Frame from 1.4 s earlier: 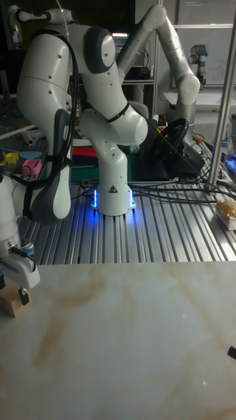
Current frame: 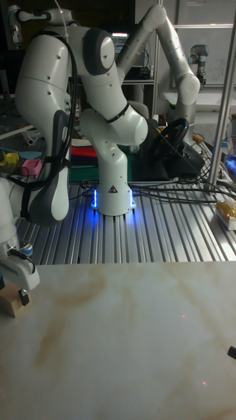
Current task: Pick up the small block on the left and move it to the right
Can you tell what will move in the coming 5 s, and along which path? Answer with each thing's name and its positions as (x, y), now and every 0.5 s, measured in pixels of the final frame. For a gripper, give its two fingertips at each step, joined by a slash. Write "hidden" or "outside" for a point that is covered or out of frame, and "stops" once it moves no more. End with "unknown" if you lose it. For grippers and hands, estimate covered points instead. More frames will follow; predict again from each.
small wooden block: (14, 300) (14, 300) (14, 300) (14, 300) (14, 300) (13, 299) (13, 299) (13, 297) (11, 292) (10, 286) (9, 283)
robot gripper: (2, 289)/(25, 304) (2, 289)/(25, 304) (2, 289)/(25, 304) (1, 289)/(25, 304) (1, 289)/(25, 304) (3, 290)/(23, 303) (4, 290)/(22, 302) (3, 289)/(22, 301) (2, 284)/(20, 296) (0, 278)/(19, 290) (0, 275)/(18, 287)

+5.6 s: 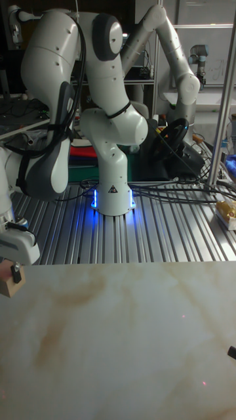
small wooden block: (8, 279) (7, 279) (6, 279) (5, 279) (5, 280) (4, 280) (6, 280) (9, 279) (13, 278) (22, 279) (33, 279)
robot gripper: (0, 272)/(17, 282) (0, 273)/(17, 283) (0, 274)/(17, 283) (0, 275)/(17, 282) (0, 277)/(17, 282) (0, 277)/(17, 282) (0, 277)/(19, 281) (0, 277)/(22, 280) (0, 276)/(25, 280) (9, 277)/(35, 280) (20, 276)/(46, 279)

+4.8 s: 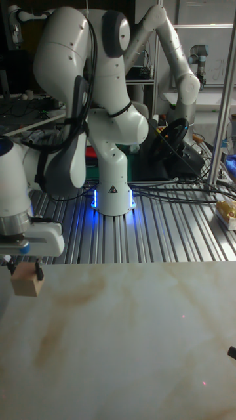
small wooden block: (28, 279) (42, 278) (58, 273) (74, 268) (84, 264) (94, 260) (99, 257) (102, 256) (104, 254) stops
robot gripper: (14, 277)/(41, 280) (29, 275)/(55, 279) (46, 271)/(71, 274) (62, 266)/(87, 269) (71, 262)/(96, 265) (82, 259)/(106, 261) (88, 256)/(112, 259) (90, 255)/(114, 257) (92, 253)/(116, 256) (93, 253)/(117, 255) (93, 254)/(117, 254)

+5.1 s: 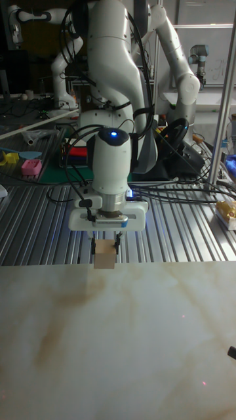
small wooden block: (105, 254) (105, 254) (114, 252) (126, 250) (138, 248) (145, 250) (152, 253) (157, 256) (161, 259) (166, 262) (173, 265)
robot gripper: (93, 254)/(117, 254) (93, 254)/(117, 254) (102, 252)/(127, 252) (114, 251)/(138, 250) (126, 249)/(150, 248) (134, 251)/(157, 251) (140, 253)/(164, 254) (145, 256)/(170, 257) (149, 260)/(174, 261) (154, 262)/(179, 263) (160, 264)/(186, 267)

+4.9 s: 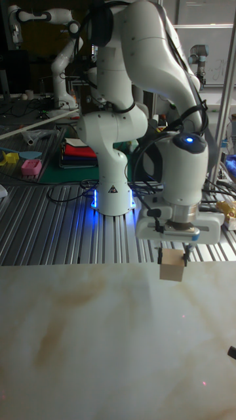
small wooden block: (172, 265) (176, 267) (178, 269) (178, 272) (177, 274) (176, 276) (175, 276) (174, 277) (175, 279) (175, 280) (176, 282)
robot gripper: (159, 264)/(185, 266) (163, 267)/(189, 268) (165, 269)/(191, 269) (165, 272)/(191, 272) (164, 274)/(190, 275) (163, 276)/(189, 276) (162, 277)/(187, 276) (162, 278)/(187, 277) (162, 279)/(187, 279) (163, 281)/(188, 281) (163, 282)/(188, 282)

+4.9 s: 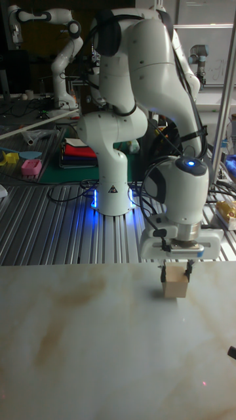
small wooden block: (176, 282) (176, 282) (176, 283) (176, 285) (176, 286) (176, 287) stops
robot gripper: (163, 282)/(188, 282) (163, 283)/(188, 283) (163, 284)/(188, 284) (163, 286)/(188, 286) (163, 286)/(188, 287) (163, 287)/(188, 287) (163, 287)/(188, 287) (163, 287)/(189, 288) (162, 287)/(189, 288) (161, 287)/(190, 288) (159, 287)/(192, 289)

